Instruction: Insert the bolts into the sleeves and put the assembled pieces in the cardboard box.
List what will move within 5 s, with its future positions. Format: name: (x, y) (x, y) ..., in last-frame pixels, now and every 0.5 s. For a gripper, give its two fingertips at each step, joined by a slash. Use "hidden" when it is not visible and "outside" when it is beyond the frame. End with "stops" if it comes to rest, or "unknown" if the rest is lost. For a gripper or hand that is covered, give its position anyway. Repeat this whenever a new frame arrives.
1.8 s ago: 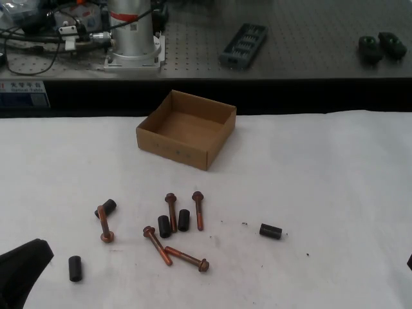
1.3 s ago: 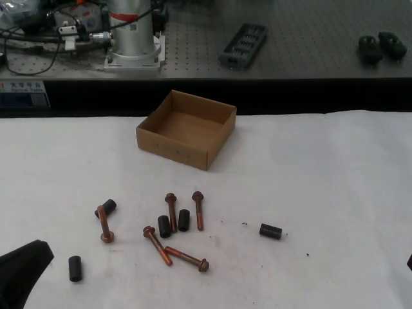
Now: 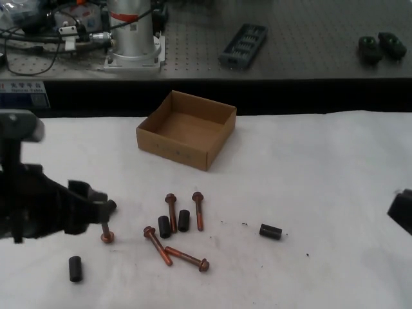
copper flange bolt: (105, 225) (105, 225) (105, 225) (104, 222) (106, 217) (112, 229) (99, 280) (127, 277) stops
robot's left gripper: (66, 210)/(96, 212) (83, 232)/(110, 235) (100, 234)/(124, 236) (110, 242)/(121, 244) (104, 243)/(116, 246) (92, 249)/(104, 259) (80, 294)/(85, 307) (110, 284)/(115, 296) (75, 275)/(86, 305) (76, 258)/(98, 278) (143, 240)/(172, 229)
robot's right gripper: (398, 204)/(404, 202) (369, 226)/(377, 225) (360, 220)/(368, 218) (360, 224)/(368, 223) (360, 233)/(368, 231) (360, 233)/(368, 232) (360, 234)/(368, 232) (361, 234)/(370, 232) stops

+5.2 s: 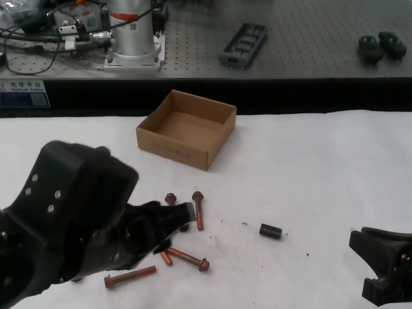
copper flange bolt: (129, 277) (129, 277) (129, 277) (129, 277) (129, 278) (127, 282) (124, 284) hidden hidden hidden hidden
black cylindrical sleeve: (75, 268) (75, 268) (75, 268) (75, 268) (75, 268) (73, 268) (63, 268) (65, 268) hidden hidden (66, 269)
robot's left gripper: (141, 246)/(166, 236) (125, 225)/(148, 233) (131, 235)/(135, 262) (110, 268)/(111, 287) (131, 275)/(133, 293) (119, 289)/(118, 295) (94, 283)/(92, 289) (135, 284)/(129, 288) (107, 302)/(100, 304) (120, 305)/outside (112, 258)/(98, 283)

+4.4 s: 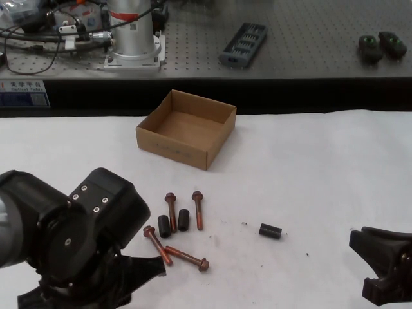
copper flange bolt: hidden hidden hidden (103, 301) hidden hidden (102, 301) (101, 299) (99, 297) (114, 274) (140, 236)
robot's left gripper: (118, 308)/outside (113, 269)/(94, 291) (89, 235)/(108, 254) (91, 234)/(118, 237) (87, 285)/(114, 282) outside/(107, 308) (88, 302)/(114, 301) (99, 305)/(113, 306) (99, 290)/(110, 298) outside (143, 252)/(151, 264)

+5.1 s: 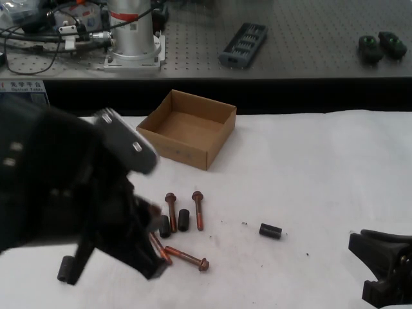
copper flange bolt: (145, 229) (130, 214) (109, 251) (107, 260) (107, 261) (107, 261) (107, 261) (107, 262) (101, 257) (100, 239) (109, 210)
black cylindrical sleeve: (270, 231) (270, 231) (270, 231) (270, 231) (270, 231) hidden hidden hidden hidden (213, 246) (220, 279)
robot's left gripper: (144, 231)/(153, 242) (125, 202)/(137, 212) (102, 248)/(114, 257) (102, 252)/(114, 260) (102, 252)/(114, 260) (102, 252)/(114, 260) (102, 252)/(114, 260) (102, 253)/(114, 261) (94, 248)/(107, 256) (91, 222)/(104, 230) (113, 201)/(124, 217)
robot's right gripper: (358, 241)/(367, 239) (347, 231)/(354, 228) (329, 168)/(337, 164) (308, 218)/(313, 211) (295, 225)/(302, 211) (275, 218)/(280, 202) (272, 233)/(274, 226) (279, 222)/(281, 216) (226, 189)/(231, 182) (218, 250)/(224, 241) (220, 286)/(224, 274)

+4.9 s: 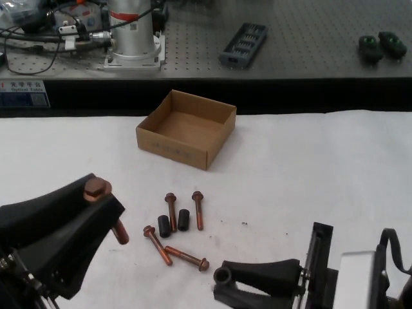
copper flange bolt: (105, 207) (127, 222) (149, 237) (164, 248) (175, 204) (183, 175) (190, 177) (198, 186) (203, 192) (205, 196) (206, 199)
black cylindrical sleeve: (223, 277) (207, 284) (192, 291) (183, 294) (203, 246) (215, 217) (216, 219) (214, 220) (214, 222) (213, 226) (213, 230)
robot's left gripper: (104, 196)/(116, 210) (139, 220)/(148, 237) (162, 239)/(169, 255) (162, 234)/(169, 249) (163, 206)/(172, 219) (179, 165)/(188, 174) (188, 169)/(196, 179) (199, 179)/(206, 189) (204, 186)/(210, 195) (204, 186)/(211, 195) (208, 196)/(214, 205)
robot's right gripper: (227, 273)/(232, 263) (189, 304)/(192, 292) (183, 299)/(186, 287) (182, 297)/(185, 285) (207, 247)/(210, 238) (225, 216)/(228, 207) (217, 225)/(219, 217) (216, 226)/(218, 218) (215, 230)/(217, 222) (215, 232)/(217, 224) (214, 237)/(216, 229)

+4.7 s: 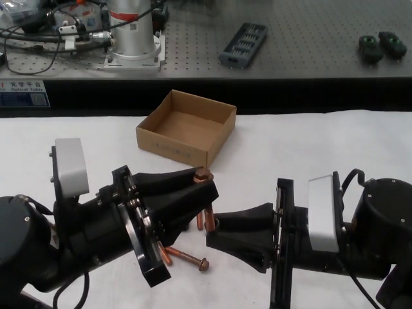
copper flange bolt: (206, 197) (207, 201) (207, 205) (202, 199) (198, 192) (195, 188) (201, 197) (207, 205) (204, 205) (200, 205) (198, 205)
black cylindrical sleeve: (213, 227) (214, 232) (214, 237) (213, 236) (213, 235) (211, 234) (209, 239) (206, 243) stops
robot's left gripper: (205, 188)/(211, 197) (209, 200)/(215, 209) (210, 199)/(215, 208) (201, 180)/(207, 190) (192, 173)/(198, 183) (201, 179)/(207, 190) (207, 193)/(214, 204) (208, 194)/(214, 205) (209, 196)/(215, 208) (208, 191)/(214, 203) (199, 193)/(205, 206)
robot's right gripper: (214, 232)/(217, 224) (215, 241)/(217, 232) (215, 241)/(217, 232) (215, 241)/(217, 233) (214, 238)/(215, 229) (209, 244)/(210, 234) stops

